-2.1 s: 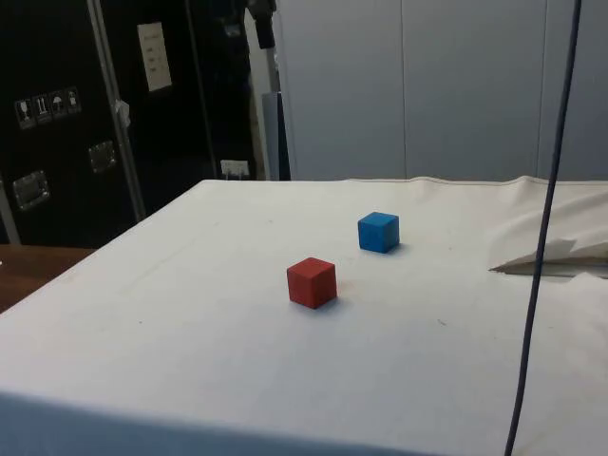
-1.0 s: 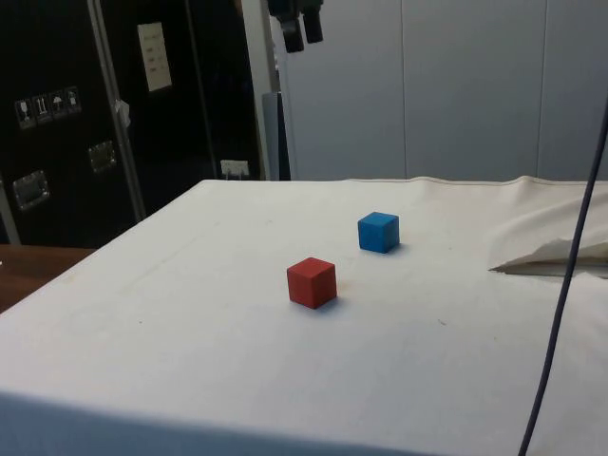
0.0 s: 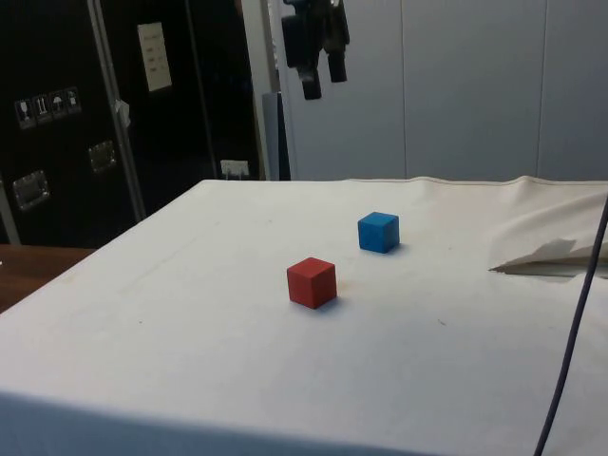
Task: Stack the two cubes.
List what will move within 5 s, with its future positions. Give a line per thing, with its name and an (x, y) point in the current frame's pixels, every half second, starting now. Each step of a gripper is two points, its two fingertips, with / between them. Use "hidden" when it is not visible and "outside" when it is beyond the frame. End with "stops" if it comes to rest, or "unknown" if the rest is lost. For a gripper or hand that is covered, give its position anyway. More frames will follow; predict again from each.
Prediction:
black robot gripper: (313, 98)/(339, 81) (313, 115)/(341, 96) (327, 134)/(354, 115) (335, 151)/(364, 134) (345, 168)/(373, 150) (353, 184)/(382, 166) (358, 195)/(386, 176) (362, 207)/(390, 187) (366, 219)/(393, 199) (367, 229)/(395, 208) (367, 235)/(394, 214)

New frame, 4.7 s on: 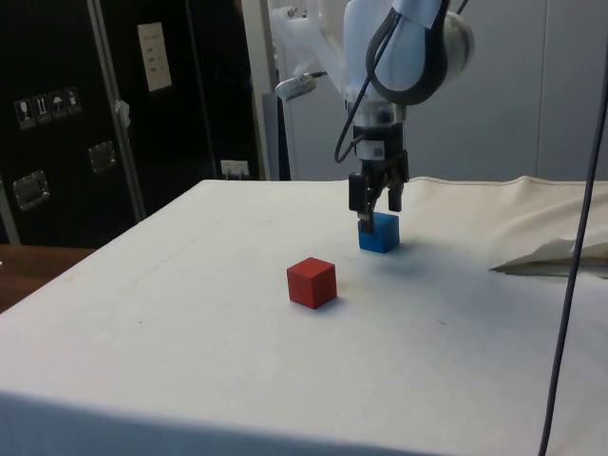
blue cube: (379, 232) (379, 232) (379, 232) (378, 231) (371, 221) (360, 201) (350, 191) (337, 191) (325, 196) (315, 203) (301, 214)
black robot gripper: (368, 232)/(395, 210) (366, 238)/(394, 216) (367, 241)/(392, 221) (369, 239)/(389, 221) (362, 230)/(382, 211) (351, 211)/(373, 193) (340, 201)/(364, 182) (326, 202)/(352, 181) (313, 206)/(341, 184) (303, 215)/(331, 191) (287, 226)/(318, 202)

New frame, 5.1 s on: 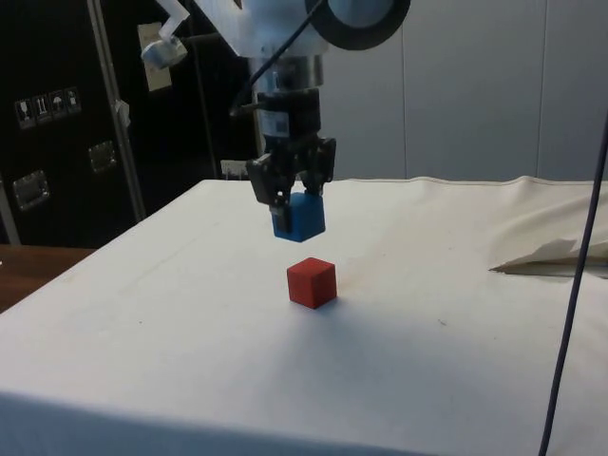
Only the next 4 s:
blue cube: (298, 217) (301, 230) (304, 244) (306, 254) stops
black robot gripper: (284, 229)/(315, 204) (287, 243)/(318, 218) (290, 257)/(321, 231) (291, 267)/(324, 240) (286, 264)/(330, 240) (279, 253)/(328, 230) (268, 229)/(316, 207) (257, 204)/(303, 183) (252, 196)/(292, 176)

